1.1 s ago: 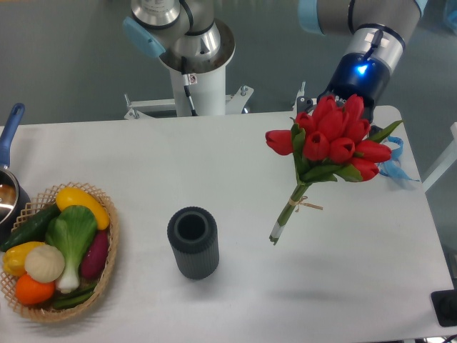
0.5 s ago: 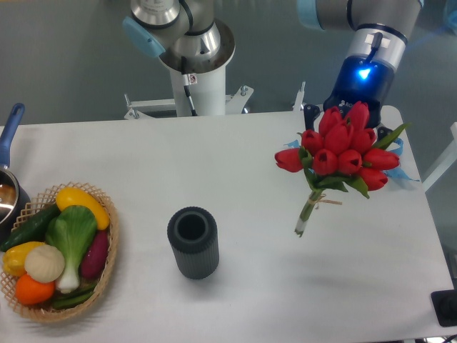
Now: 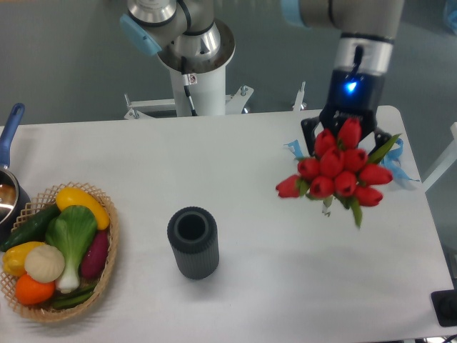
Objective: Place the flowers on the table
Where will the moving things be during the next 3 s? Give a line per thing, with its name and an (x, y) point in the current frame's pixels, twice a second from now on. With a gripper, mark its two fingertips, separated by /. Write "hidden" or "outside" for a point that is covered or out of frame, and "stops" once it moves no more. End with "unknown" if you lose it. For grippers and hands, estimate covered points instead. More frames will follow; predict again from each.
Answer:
red tulip bouquet: (338, 171) (327, 205) (326, 227) (324, 244) (322, 252) (326, 257) (326, 257)
gripper: (342, 189)/(321, 184) (336, 207)/(318, 202) (349, 209)/(334, 203) (339, 234)/(326, 226) (344, 240)/(322, 226) (370, 244)/(330, 226) (415, 189)/(368, 167)

